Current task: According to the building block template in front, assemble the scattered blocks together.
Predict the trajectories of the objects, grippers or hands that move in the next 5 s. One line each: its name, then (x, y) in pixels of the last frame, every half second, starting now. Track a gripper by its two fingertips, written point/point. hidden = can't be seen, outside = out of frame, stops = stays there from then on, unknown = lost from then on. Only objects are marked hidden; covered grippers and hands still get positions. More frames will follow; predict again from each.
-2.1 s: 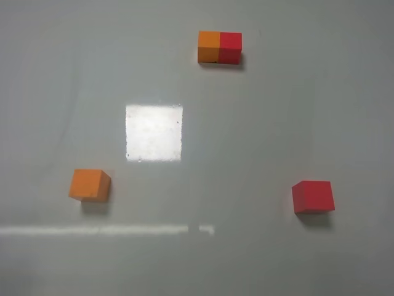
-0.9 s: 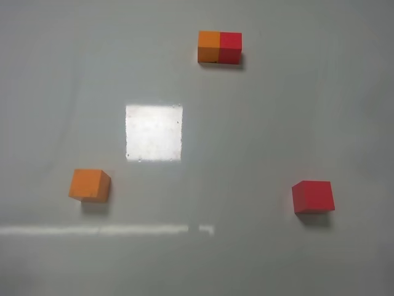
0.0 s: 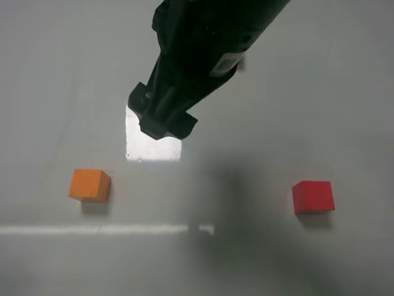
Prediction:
orange block: (90, 186) (90, 186) (90, 186) (90, 186) (90, 186) (90, 186) (90, 186) (91, 191) (105, 171) (150, 164) (205, 186)
black robot gripper: (167, 134)/(159, 102) (102, 146)/(110, 112) (75, 179)/(85, 140) (61, 206)/(72, 161) (64, 223)/(75, 169) (67, 225)/(79, 169) (83, 220)/(94, 166) (87, 207)/(94, 177) (104, 186)/(110, 157) (152, 178)/(156, 150) (201, 204)/(205, 173)

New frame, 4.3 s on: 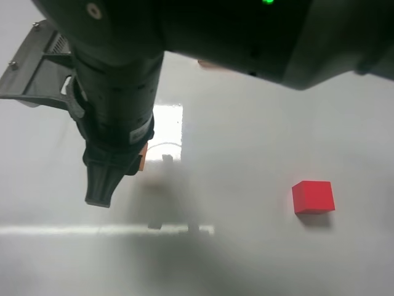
orange block: (126, 154) (181, 177) (236, 199) (268, 207) (278, 201) (288, 195) stops
black robot gripper: (130, 167)/(135, 140) (179, 192)/(184, 163) (229, 218)/(233, 186) (258, 226)/(261, 194) (268, 218)/(271, 187) (278, 210)/(282, 180) (287, 210)/(292, 171) (294, 211)/(302, 161) (296, 212)/(307, 160) (292, 217)/(305, 166) (293, 216)/(303, 176)

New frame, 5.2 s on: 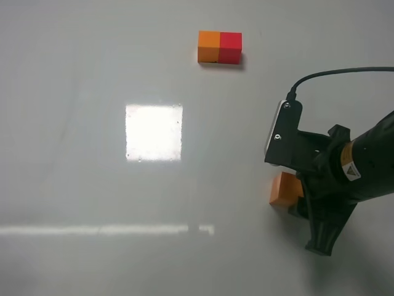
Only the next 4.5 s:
orange block: (290, 191) (264, 173) (237, 155) (221, 159) (218, 161) stops
black robot gripper: (295, 210)/(303, 181) (272, 191)/(277, 162) (248, 173)/(250, 143) (229, 173)/(231, 145) (226, 175)/(227, 147) (228, 173)/(230, 135) (244, 157)/(252, 113) (310, 120)/(324, 85) (383, 97)/(389, 78) outside

